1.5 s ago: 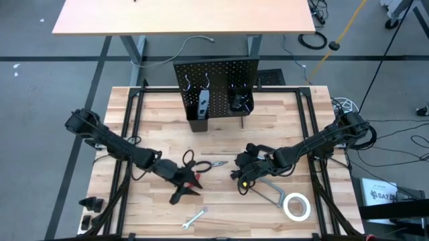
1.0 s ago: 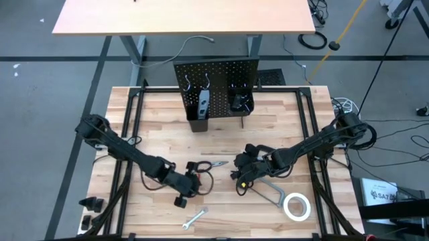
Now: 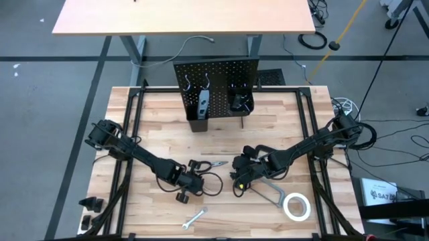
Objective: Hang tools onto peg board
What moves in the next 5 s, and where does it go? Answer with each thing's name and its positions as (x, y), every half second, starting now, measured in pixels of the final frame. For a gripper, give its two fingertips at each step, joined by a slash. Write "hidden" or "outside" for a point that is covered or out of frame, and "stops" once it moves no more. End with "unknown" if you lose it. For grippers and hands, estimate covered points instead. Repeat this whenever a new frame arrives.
red T-handle hex key: hidden hidden (195, 171) (198, 171) (202, 172) (204, 171) (207, 169) (208, 168) (208, 167) (214, 165) (215, 188)
robot's left gripper: (198, 182)/(197, 184) (201, 180)/(201, 180) (199, 172)/(199, 172) (196, 168)/(196, 168) (197, 170)/(197, 170) (201, 170)/(201, 170) (204, 166)/(204, 166) (204, 165)/(204, 165) (204, 163)/(204, 166) (196, 155)/(196, 162) (200, 181)/(197, 185)
robot's right gripper: (230, 172)/(233, 163) (230, 173)/(233, 164) (231, 174)/(233, 165) (224, 187)/(224, 176) (208, 174)/(208, 162) (207, 171)/(207, 159) (207, 168)/(206, 158) (206, 159)/(206, 157) (206, 159)/(206, 159) (213, 164)/(213, 164) (220, 193)/(220, 193)

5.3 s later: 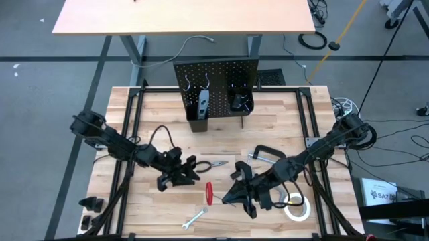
red T-handle hex key: (216, 196) (216, 196) (214, 193) (211, 191) (210, 189) (204, 181) (193, 146) (181, 110) (188, 108) stops
robot's left gripper: (199, 180)/(195, 184) (207, 189)/(201, 193) (211, 190)/(205, 194) (209, 190)/(206, 194) (208, 190)/(206, 192) (204, 180)/(203, 182) (184, 134)/(184, 137) (176, 111)/(177, 113) (179, 111)/(179, 113) (178, 109)/(178, 111) (180, 107)/(181, 111)
robot's right gripper: (222, 201)/(222, 201) (222, 200)/(222, 200) (220, 197)/(220, 197) (218, 194)/(218, 194) (217, 193)/(216, 190) (224, 168)/(229, 156) (241, 148)/(248, 140) (239, 141)/(246, 133) (239, 134)/(245, 126) (234, 133)/(240, 125) (233, 132)/(238, 123)

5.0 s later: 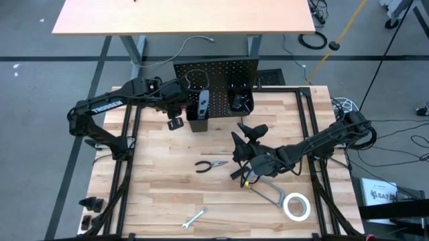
red T-handle hex key: (188, 109) (183, 114) (181, 116) (181, 116) (181, 116) (181, 116) (181, 114) (183, 113) (187, 112) (191, 111) (193, 112)
robot's left gripper: (180, 107)/(181, 111) (181, 102)/(182, 109) (162, 105)/(165, 111) (167, 124)/(169, 129) (170, 118)/(173, 124) (175, 117)/(177, 122) (176, 118)/(177, 120) (168, 110)/(169, 111) (169, 110)/(170, 111) (180, 110)/(181, 111) (183, 110)/(183, 111)
robot's right gripper: (233, 132)/(238, 123) (233, 132)/(238, 123) (235, 136)/(240, 128) (236, 142)/(241, 133) stops

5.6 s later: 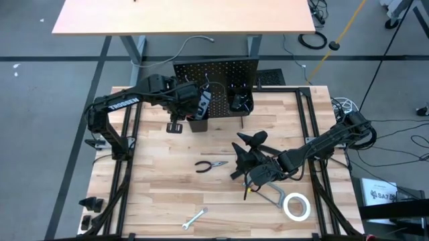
silver combination wrench: (195, 218) (195, 218) (195, 218) (195, 218) (195, 218) (195, 218) (195, 218) (195, 218) (195, 216) (194, 203) (186, 187)
robot's left gripper: (184, 114)/(184, 116) (187, 106)/(187, 112) (186, 103)/(185, 111) (178, 121)/(178, 129) (183, 155)/(181, 164) (197, 184)/(195, 192) (196, 203)/(195, 211) (199, 213)/(198, 221) (194, 221)/(192, 229) (195, 205)/(194, 212) (195, 186)/(195, 194)
robot's right gripper: (233, 142)/(238, 133) (233, 141)/(238, 133) (233, 141)/(238, 133) (234, 150)/(239, 141) (224, 191)/(223, 178) (225, 197)/(223, 184) (226, 195)/(225, 183) (229, 193)/(229, 182) (230, 193)/(230, 181) stops

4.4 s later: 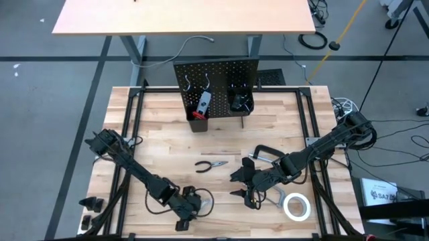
silver combination wrench: (196, 207) (186, 187) (185, 185) (185, 183) (186, 182) (186, 183) (186, 184) (189, 186) (194, 191) (197, 193) (197, 193)
robot's left gripper: (195, 208)/(194, 216) (195, 186)/(196, 194) (192, 179)/(192, 186) (188, 167)/(189, 175) (190, 176)/(189, 183) (189, 177)/(189, 184) (188, 179)/(187, 186) (187, 182)/(187, 184) (192, 185)/(192, 186) (193, 184)/(193, 184) (201, 188)/(202, 193)
robot's right gripper: (230, 193)/(230, 181) (231, 191)/(231, 180) (241, 194)/(242, 183) (249, 165)/(253, 154) (253, 171)/(257, 161) (250, 171)/(253, 161) stops

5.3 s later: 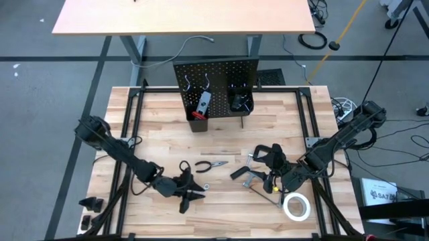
robot's left gripper: (205, 191)/(204, 197) (195, 182)/(197, 187) (199, 185)/(201, 191) (201, 187)/(203, 192) (202, 188)/(202, 189) (204, 185)/(204, 185) (204, 185)/(204, 185) (205, 187)/(205, 187) (207, 190)/(207, 190) stops
robot's right gripper: (250, 171)/(253, 160) (250, 171)/(253, 160) (250, 171)/(253, 160) (250, 171)/(253, 160) (250, 171)/(253, 160) (250, 171)/(253, 160) (250, 171)/(253, 160) (236, 185)/(237, 173) (218, 190)/(217, 179) (209, 196)/(208, 185) (210, 193)/(209, 187)

